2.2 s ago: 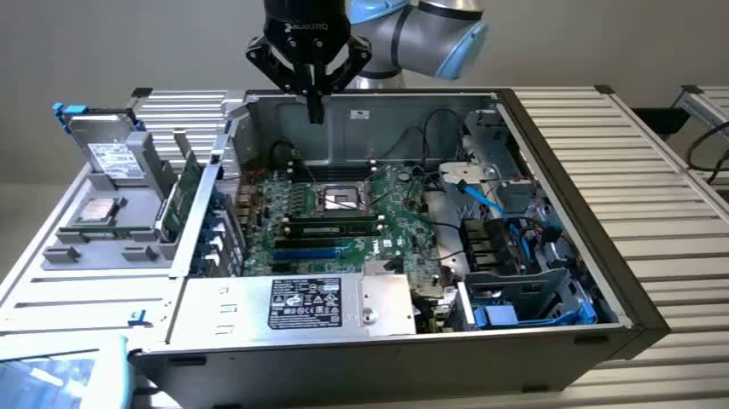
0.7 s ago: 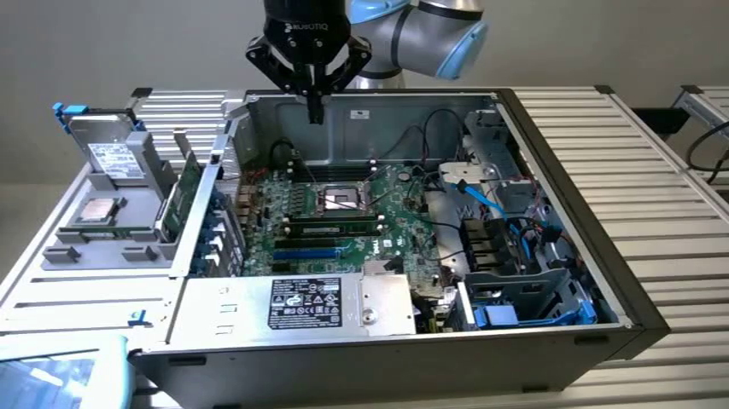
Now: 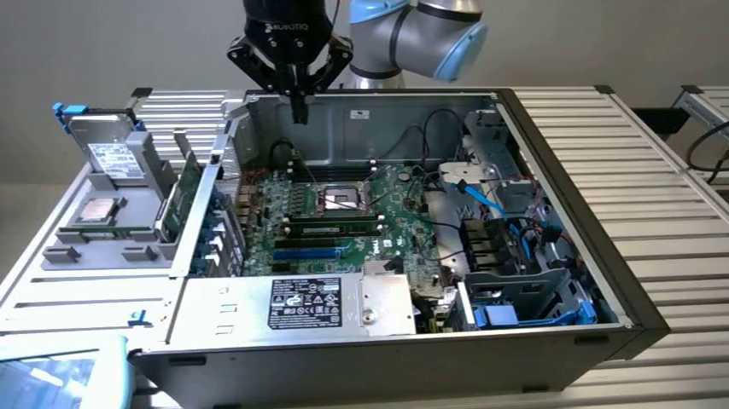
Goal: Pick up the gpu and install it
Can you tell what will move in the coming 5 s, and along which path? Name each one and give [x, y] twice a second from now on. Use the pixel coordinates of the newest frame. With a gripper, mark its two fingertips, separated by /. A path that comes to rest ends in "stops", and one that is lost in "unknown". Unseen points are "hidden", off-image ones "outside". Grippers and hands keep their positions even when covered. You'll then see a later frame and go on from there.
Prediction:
gripper: [303, 119]/[302, 119] [286, 119]/[281, 119] [277, 119]/[254, 119] [260, 119]/[235, 119] [245, 119]/[215, 119] [228, 120]/[199, 120] [211, 121]/[182, 121] [195, 123]/[166, 123] [178, 125]/[149, 124] [161, 126]/[132, 126] [155, 127]/[126, 126]

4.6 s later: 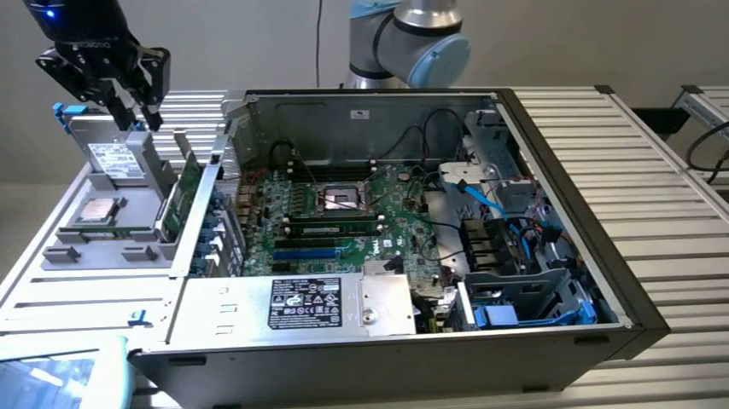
gripper: [158, 127]/[129, 126] [155, 127]/[126, 126] [155, 127]/[126, 126] [155, 127]/[126, 126] [155, 129]/[127, 129] [157, 137]/[128, 136] [159, 142]/[131, 142] [161, 148]/[134, 148] [164, 153]/[137, 153] [166, 159]/[139, 158] [168, 164]/[142, 164]

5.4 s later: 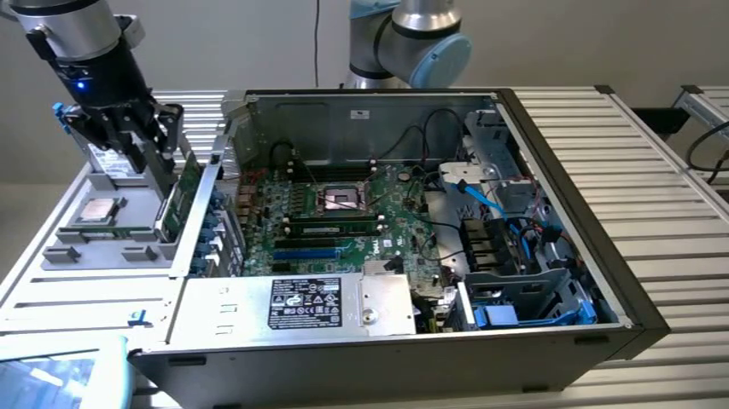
gripper: [170, 169]/[144, 169] [174, 176]/[148, 176] [177, 181]/[151, 180] [179, 185]/[154, 185] [181, 190]/[156, 189] [183, 194]/[158, 194] [185, 198]/[160, 197] stops

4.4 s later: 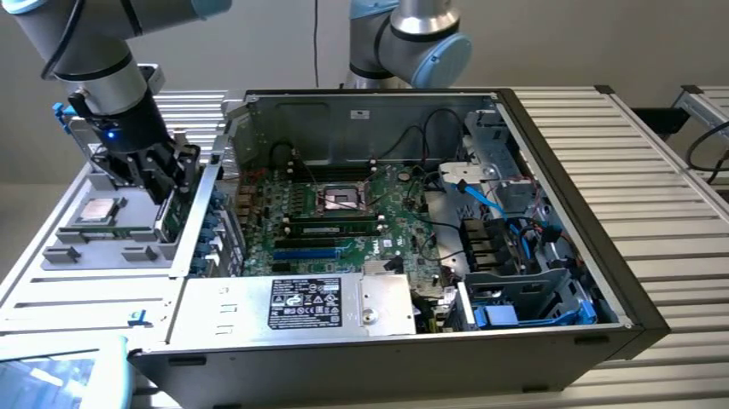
green graphics card: [180, 199] [179, 199] [179, 199] [178, 199] [177, 198] [173, 191] [167, 179] [162, 166] [156, 152] [150, 138] [144, 124]
gripper: [186, 201]/[162, 200] [186, 201]/[162, 200] [181, 201]/[167, 201] [180, 201]/[168, 201] [180, 201]/[168, 201] [176, 191]/[164, 191] [171, 179]/[158, 179] [165, 167]/[152, 167] [160, 154]/[146, 154] [154, 140]/[140, 139] [147, 124]/[133, 124]

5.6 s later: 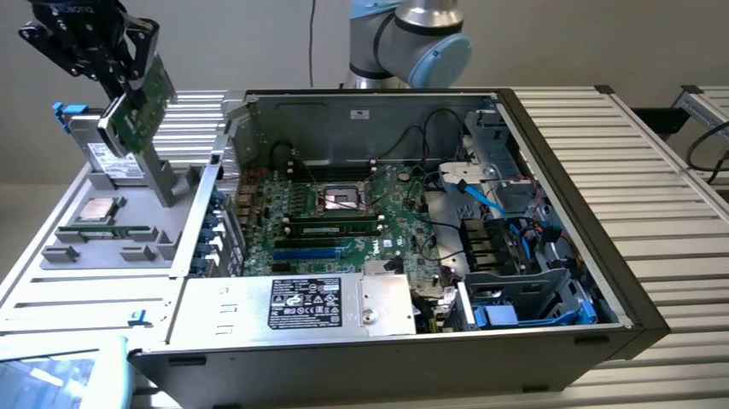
green graphics card: [137, 107] [131, 94] [125, 82] [120, 72] [119, 73] [119, 75] [119, 77] [117, 77] [115, 77] [112, 77] [109, 77]
gripper: [139, 105]/[124, 105] [131, 88]/[116, 88] [124, 71]/[108, 71] [123, 68]/[107, 68] [123, 68]/[106, 68] [122, 67]/[105, 68] [122, 67]/[105, 69] [121, 67]/[104, 69] [120, 66]/[102, 69] [117, 66]/[99, 69] [114, 67]/[96, 70]

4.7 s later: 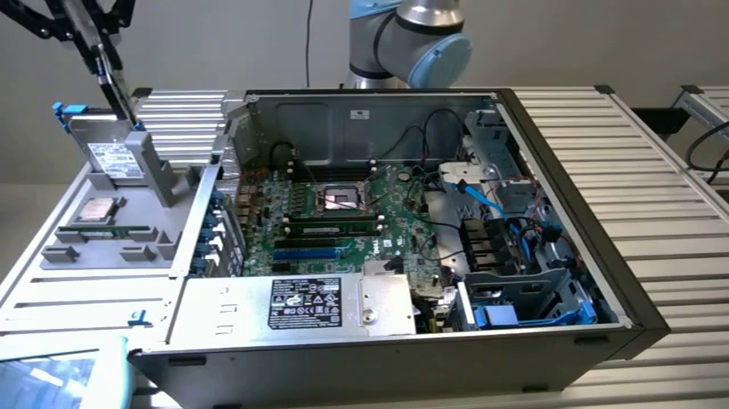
green graphics card: [111, 77] [109, 77] [107, 76] [105, 76] [102, 76] [100, 75] [97, 75] [93, 75] [90, 75] stops

